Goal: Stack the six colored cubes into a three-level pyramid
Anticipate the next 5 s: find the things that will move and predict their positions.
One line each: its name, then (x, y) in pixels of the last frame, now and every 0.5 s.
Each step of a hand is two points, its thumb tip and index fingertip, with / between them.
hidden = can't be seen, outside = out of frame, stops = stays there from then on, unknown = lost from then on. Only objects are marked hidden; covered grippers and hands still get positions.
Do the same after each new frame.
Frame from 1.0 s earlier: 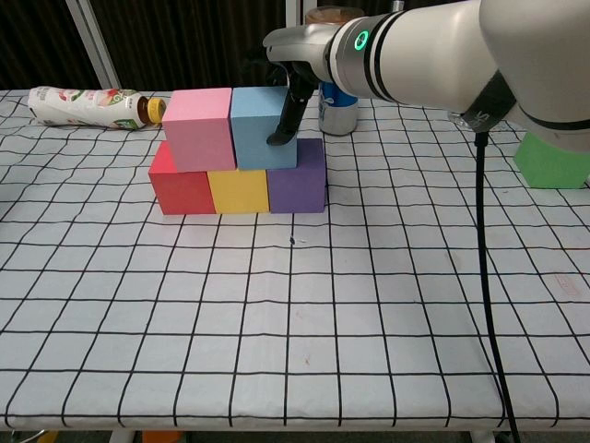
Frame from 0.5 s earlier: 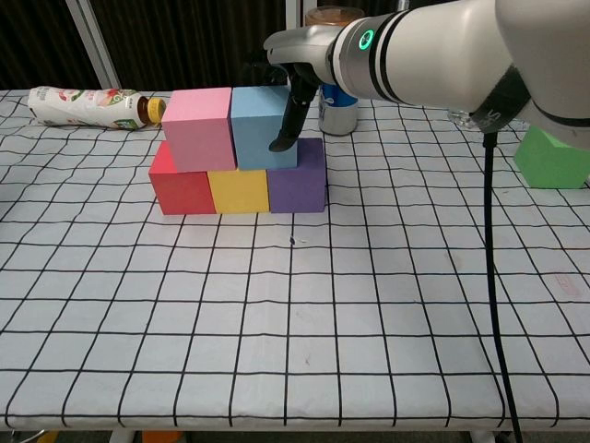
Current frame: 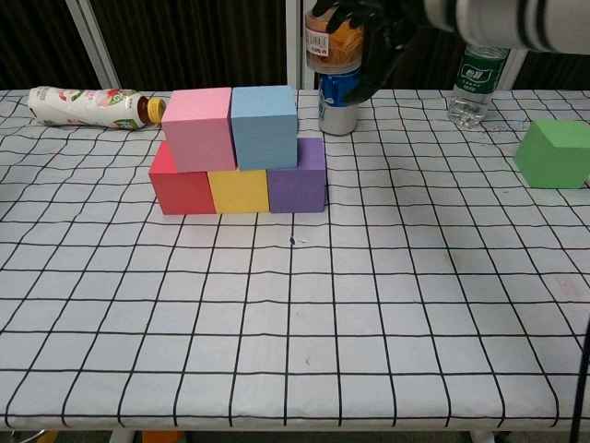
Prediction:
green cube: (556, 154) (556, 154) (556, 154) (522, 147) (459, 145) (427, 164) (414, 172) (414, 172) (414, 172) (416, 148) (389, 74)
robot hand: (344, 101)/(328, 30) (545, 112)/(521, 28) (582, 167)/(561, 104) (538, 157)/(527, 118) (478, 155)/(455, 110) (449, 177)/(409, 116) (436, 189)/(387, 132) (432, 191)/(383, 141) (441, 184)/(391, 136) (442, 157)/(405, 111) (412, 76)/(385, 38)

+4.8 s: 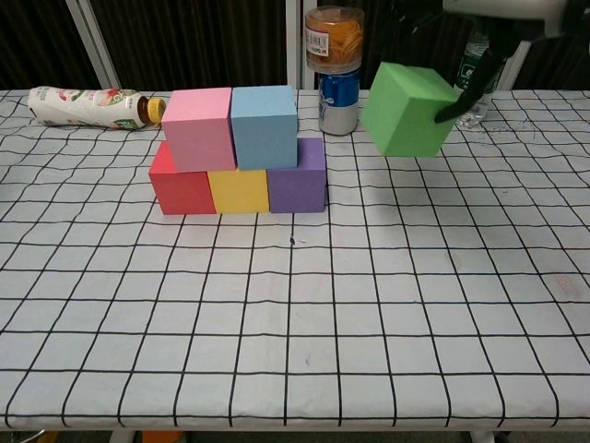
green cube: (409, 110) (365, 34) (273, 42) (240, 54) (219, 66) (219, 66) stops
robot hand: (437, 119)/(406, 68) (383, 26)/(361, 4) (284, 41)/(273, 4) (248, 54)/(240, 16) (227, 66)/(219, 28) (227, 67)/(219, 29) (227, 71)/(219, 31) (227, 75)/(218, 31) (230, 63)/(222, 15) outside outside

